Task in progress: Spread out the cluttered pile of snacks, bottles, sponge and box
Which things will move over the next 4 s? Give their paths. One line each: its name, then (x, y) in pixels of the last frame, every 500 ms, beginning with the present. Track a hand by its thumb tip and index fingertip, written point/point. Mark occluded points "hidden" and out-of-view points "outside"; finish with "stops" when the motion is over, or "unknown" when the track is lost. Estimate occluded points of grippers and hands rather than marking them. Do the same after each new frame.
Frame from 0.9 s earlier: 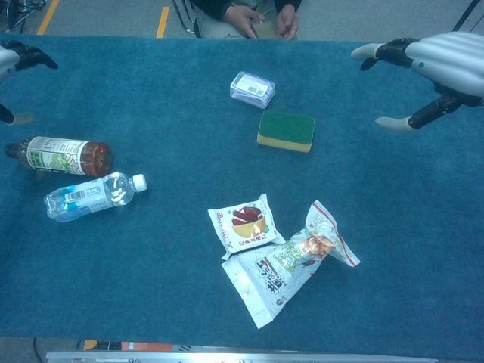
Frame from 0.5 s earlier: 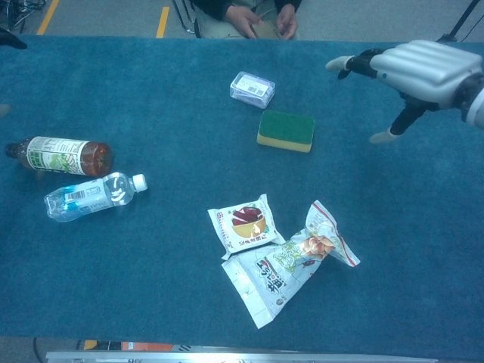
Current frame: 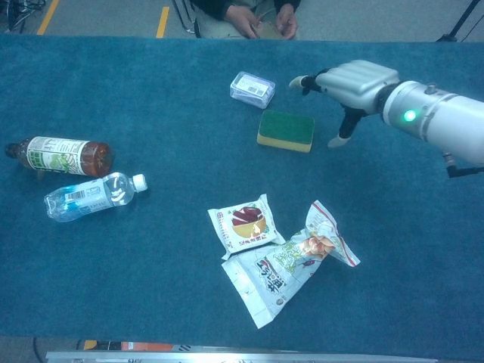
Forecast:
green and yellow sponge: (286, 131) (286, 131) (277, 122) (258, 109) (249, 108) (251, 112) stops
right robot hand: (329, 145)/(290, 85) (309, 149)/(277, 97) (291, 138)/(265, 95) (271, 124)/(249, 82) (261, 119)/(238, 74) (316, 101)/(294, 47) (370, 85)/(348, 24) outside outside
human hand on the right: (279, 28)/(284, 38) (282, 34)/(287, 39) (281, 29)/(285, 39) (275, 25)/(282, 39) (274, 25)/(282, 39) (274, 24)/(282, 38) (274, 23)/(281, 38) (270, 24)/(281, 38) (265, 23)/(280, 39)

